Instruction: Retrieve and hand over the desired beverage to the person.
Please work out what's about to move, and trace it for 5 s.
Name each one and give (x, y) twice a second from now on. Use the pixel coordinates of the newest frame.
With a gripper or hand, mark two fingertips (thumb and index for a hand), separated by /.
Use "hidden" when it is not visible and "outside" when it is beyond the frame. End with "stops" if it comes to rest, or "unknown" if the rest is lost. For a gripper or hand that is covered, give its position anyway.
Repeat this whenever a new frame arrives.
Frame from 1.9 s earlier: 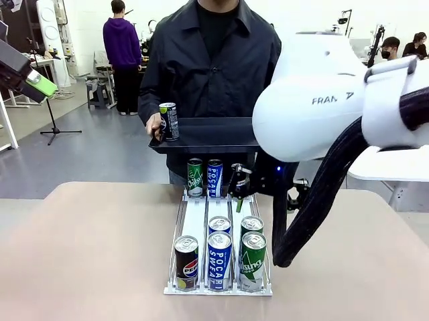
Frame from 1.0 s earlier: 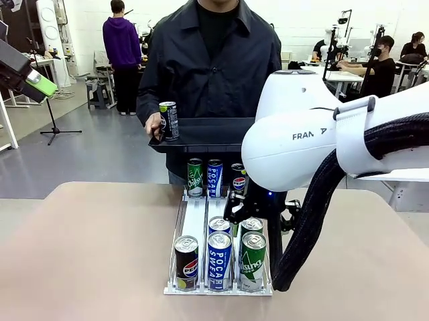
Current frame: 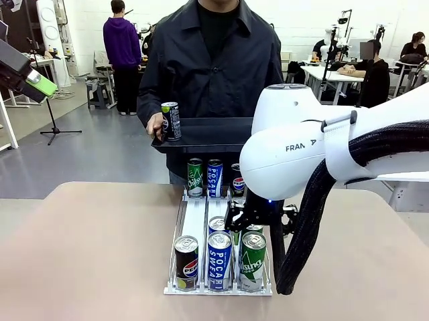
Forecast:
green Chilsung Cider can: (253, 261) (255, 261) (255, 260) (255, 244) (257, 192) (244, 136) (240, 129) (236, 122) (236, 123) (240, 122) (246, 127)
green Chilsung Cider can: (251, 244) (251, 244) (251, 244) (251, 250) (253, 261) stops
black serving tray: (217, 135) (216, 135) (215, 135) (215, 135) (215, 135) (216, 140) (215, 154) (214, 165) stops
black Pepsi can: (171, 122) (170, 122) (169, 121) (168, 121) (169, 121) (169, 125) (163, 136) (158, 146) stops
hand on the left: (157, 127)/(151, 134) (156, 127)/(150, 134) (155, 126)/(149, 134) (154, 126)/(149, 134) (155, 127)/(149, 135) (153, 130)/(147, 139) (146, 141)/(140, 150) (140, 151)/(133, 160) stops
hand on the right: outside outside outside outside outside (280, 129)/(284, 141) (283, 140)/(290, 154) (285, 148)/(295, 164) stops
robot's right gripper: (276, 247)/(237, 243) (265, 257)/(255, 256) (271, 256)/(247, 255) (270, 244)/(245, 244) (283, 183)/(251, 184) (262, 121)/(230, 119) (254, 113)/(224, 111) (254, 111)/(224, 110) (255, 112)/(225, 111) (257, 113)/(230, 111) (259, 116)/(236, 115)

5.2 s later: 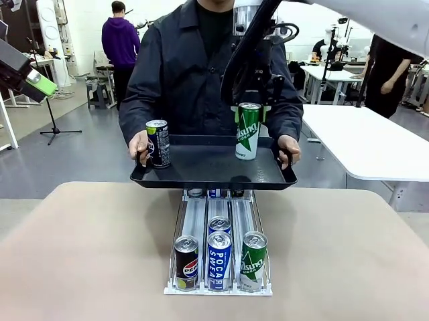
green Chilsung Cider can: (248, 131) (248, 135) (249, 140) (249, 144) (250, 143) (254, 127) (257, 116) (262, 115) (259, 117) (253, 116) (243, 114)
black serving tray: (214, 163) (214, 162) (215, 160) (217, 162) (219, 162) (225, 146) (231, 133) (236, 132) (235, 134) (228, 133) (217, 131)
black Pepsi can: (158, 144) (159, 142) (161, 141) (163, 143) (164, 143) (172, 128) (184, 117) (190, 117) (188, 119) (182, 116) (173, 115)
hand on the left: (141, 149)/(133, 158) (142, 147)/(135, 156) (143, 145)/(136, 154) (145, 147)/(139, 156) (147, 147)/(140, 156) (156, 132)/(150, 142) (168, 121)/(163, 132) (174, 121)/(170, 131) (172, 123)/(168, 133) (168, 120)/(164, 130) (158, 118)/(154, 127)
hand on the right: (284, 147)/(294, 162) (285, 147)/(295, 161) (285, 146)/(295, 160) (286, 148)/(296, 163) (287, 147)/(298, 162) (290, 131)/(299, 145) (288, 121)/(297, 134) (290, 120)/(300, 131) (288, 122)/(298, 133) (283, 121)/(292, 134) (274, 121)/(282, 133)
robot's right gripper: (261, 122)/(239, 122) (261, 130)/(240, 130) (262, 131)/(240, 132) (267, 127)/(235, 128) (274, 112)/(239, 112) (362, 56)/(323, 48) outside/(417, 102) (418, 109)/(385, 95) (422, 111)/(389, 97) stops

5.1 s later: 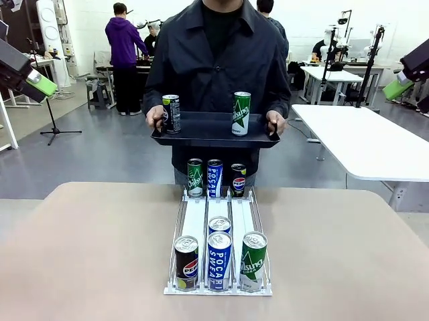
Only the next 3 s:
green Chilsung Cider can: (241, 114) (250, 110) (274, 102) (295, 97) (323, 105) (359, 118) (367, 135)
black serving tray: (215, 130) (225, 127) (256, 122) (288, 117) (325, 122) (367, 136) (377, 154)
black Pepsi can: (171, 114) (182, 111) (230, 112) (286, 113) (333, 122) (377, 137) (390, 156)
hand on the left: (156, 118)/(152, 127) (166, 115)/(164, 126) (217, 118)/(215, 128) (280, 121)/(279, 129) (332, 132)/(330, 139) (381, 150)/(378, 157) (394, 168)/(391, 175)
hand on the right: (272, 120)/(280, 132) (277, 117)/(285, 127) (286, 105)/(292, 112) (290, 96)/(294, 102) (310, 103)/(312, 109) (344, 117)/(343, 123) (349, 132)/(349, 139)

